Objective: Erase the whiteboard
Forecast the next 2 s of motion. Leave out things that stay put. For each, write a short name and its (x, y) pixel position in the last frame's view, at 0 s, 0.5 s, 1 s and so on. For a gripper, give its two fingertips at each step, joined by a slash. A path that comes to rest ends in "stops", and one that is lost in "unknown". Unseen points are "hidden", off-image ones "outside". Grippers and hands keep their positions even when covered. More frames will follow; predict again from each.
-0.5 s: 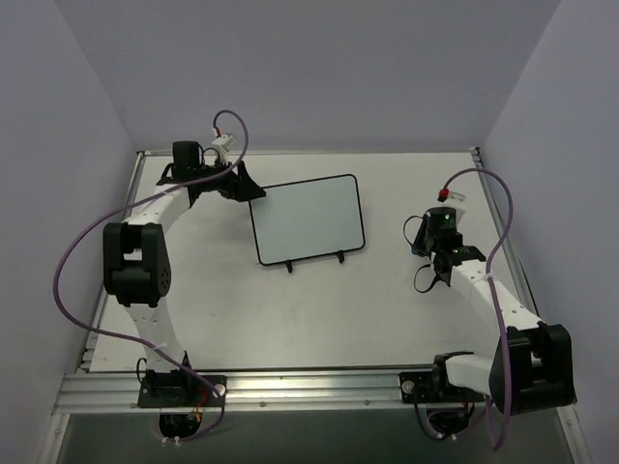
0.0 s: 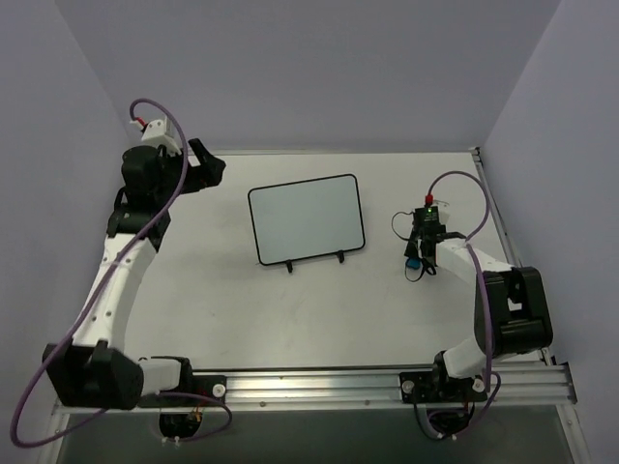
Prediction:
robot's left gripper: (193, 168)/(223, 162) (156, 229)/(193, 221) (114, 275)/(158, 267) (72, 304)/(121, 290) (68, 309)/(117, 295)
robot's right gripper: (413, 253)/(417, 254) (406, 253)/(424, 258) (431, 202)/(470, 213) (486, 250)/(535, 260) (495, 255)/(545, 266)

